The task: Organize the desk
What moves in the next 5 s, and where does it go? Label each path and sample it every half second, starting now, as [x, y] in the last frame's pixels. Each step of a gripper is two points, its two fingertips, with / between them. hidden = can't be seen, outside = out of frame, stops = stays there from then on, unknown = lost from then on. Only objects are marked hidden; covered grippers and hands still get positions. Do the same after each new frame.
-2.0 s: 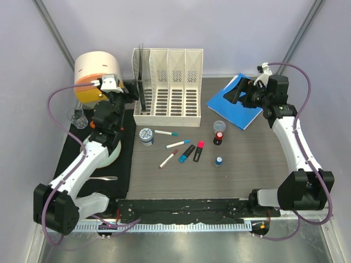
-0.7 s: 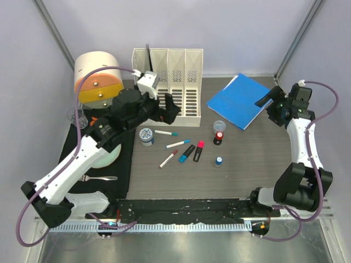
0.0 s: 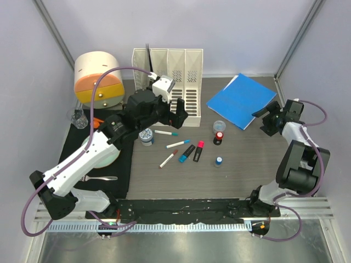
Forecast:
blue folder: [242, 101] [242, 101] [242, 101] [242, 101] [242, 101] [244, 107] [244, 112] [244, 113] [244, 111] [244, 105] [243, 102]
robot's left gripper: [168, 105]/[188, 114] [168, 106]/[188, 116] [169, 107]/[189, 116] [169, 108]/[188, 118] [171, 109]/[190, 119] [175, 112]/[193, 122] [178, 115]/[195, 125] [177, 115]/[195, 125] [177, 115]/[195, 125] [179, 115]/[196, 125] [182, 117]/[198, 127]
robot's right gripper: [254, 115]/[261, 127] [251, 117]/[256, 127] [251, 114]/[254, 120] [252, 118]/[252, 118] [253, 116]/[254, 117] [256, 121]/[256, 121] [254, 130]/[256, 133] [252, 127]/[257, 134] [254, 129]/[254, 129] [257, 121]/[257, 121] [259, 106]/[259, 107]

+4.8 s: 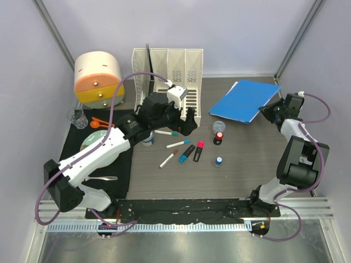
blue folder: [245, 101] [242, 104] [239, 107] [237, 109] [237, 111] [237, 109] [238, 106] [243, 99] [249, 92] [255, 90] [248, 73]
robot's left gripper: [180, 115]/[197, 125] [182, 117]/[199, 127] [183, 117]/[199, 127] [183, 118]/[200, 127] [183, 118]/[200, 128] [183, 119]/[199, 129] [182, 119]/[199, 129] [181, 119]/[198, 129] [178, 116]/[195, 125] [177, 115]/[195, 124] [175, 107]/[193, 115]
robot's right gripper: [260, 109]/[261, 110] [254, 105]/[254, 105] [250, 116]/[250, 116] [248, 118]/[250, 123] [242, 121]/[246, 128] [237, 125]/[240, 133] [238, 121]/[239, 123] [242, 114]/[242, 114] [250, 105]/[250, 105] [254, 104]/[254, 105] [254, 93]/[254, 94]

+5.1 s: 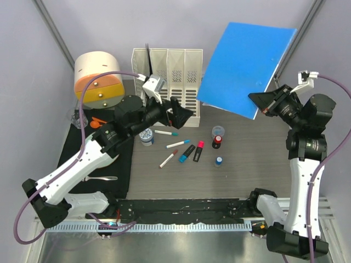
blue folder: [246, 68] [222, 78] [211, 83] [209, 87] [209, 87] [210, 88] [206, 89] [201, 89] [202, 97] [205, 109] [204, 115]
robot's left gripper: [175, 103]/[193, 111] [172, 94]/[189, 99] [170, 83]/[182, 85] [178, 83]/[186, 85] [169, 88]/[179, 89] [179, 90]/[183, 89] [180, 88]/[181, 89] [183, 89]/[183, 89] [184, 89]/[184, 89] [190, 102]/[190, 102] [188, 109]/[188, 109]
robot's right gripper: [251, 94]/[251, 95] [238, 105]/[238, 105] [234, 110]/[234, 110] [232, 112]/[232, 112] [232, 112]/[232, 112] [232, 111]/[232, 111] [230, 112]/[230, 112] [225, 114]/[225, 114] [223, 115]/[226, 114] [222, 111]/[227, 108] [225, 102]/[229, 97]

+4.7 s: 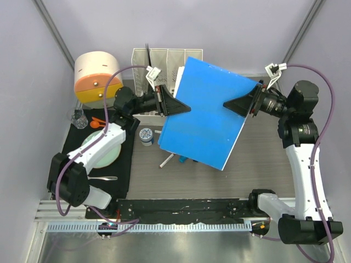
blue folder: [206, 113] [203, 117] [200, 120] [206, 124] [213, 126] [222, 113] [231, 102] [233, 101] [232, 101] [233, 106] [235, 112]
robot's left gripper: [190, 107]/[190, 107] [187, 110]/[187, 110] [185, 116]/[185, 116] [184, 116]/[185, 117] [167, 102]/[176, 107] [170, 101]/[187, 109] [206, 106]/[227, 122] [228, 111]/[248, 128] [235, 109]/[256, 126] [239, 115]/[242, 118] [234, 116]/[237, 118]
robot's right gripper: [224, 104]/[228, 99] [225, 106]/[228, 100] [225, 106]/[226, 104] [225, 107]/[226, 105] [227, 105]/[228, 104] [240, 90]/[242, 90] [253, 84]/[255, 85] [254, 86]/[256, 88] [253, 86]/[255, 88] [252, 89]/[254, 91] [246, 88]/[255, 94]

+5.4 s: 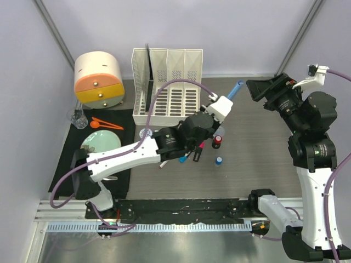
blue folder: [218, 115] [180, 97] [185, 106] [191, 112] [194, 112] [196, 119] [196, 126] [196, 132] [191, 127] [186, 123] [160, 110]
robot's left gripper: [215, 114]/[217, 116] [172, 96]/[175, 98] [175, 108]/[177, 109] [174, 107]/[175, 109] [177, 109]/[178, 110] [174, 109]/[177, 114] [172, 104]/[176, 110] [178, 108]/[178, 109] [177, 107]/[177, 108] [166, 103]/[167, 103] [145, 95]/[145, 95]
robot's right gripper: [249, 81]/[262, 86] [227, 95]/[240, 93] [217, 102]/[224, 97] [217, 101]/[224, 98] [218, 100]/[219, 99] [218, 110]/[218, 110] [217, 116]/[217, 116] [217, 117]/[217, 117] [216, 112]/[216, 108] [217, 99]/[224, 96] [228, 92]/[243, 92]

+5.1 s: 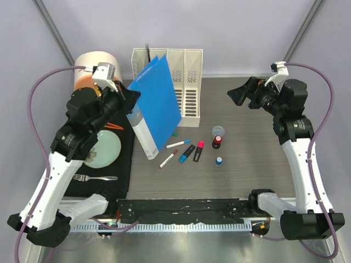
blue folder: [154, 107] [144, 97] [148, 94] [143, 91] [152, 98] [154, 93] [159, 79] [163, 71] [162, 76] [162, 79] [161, 79]
robot's left gripper: [139, 91]/[140, 92] [131, 82]/[132, 82] [140, 78]/[141, 78] [121, 77]/[122, 77] [139, 83]/[140, 83] [148, 77]/[149, 77] [155, 67]/[156, 67] [161, 57]/[161, 57] [159, 71]/[161, 71] [142, 57]/[167, 57] [129, 70]/[154, 71]
robot's right gripper: [229, 92]/[244, 93] [230, 91]/[246, 92] [229, 91]/[246, 92] [229, 92]/[246, 93] [229, 94]/[246, 95] [229, 95]/[246, 95] [228, 97]/[244, 97] [227, 98]/[243, 99] [225, 99]/[241, 100] [225, 100]/[241, 101] [221, 103]/[237, 108]

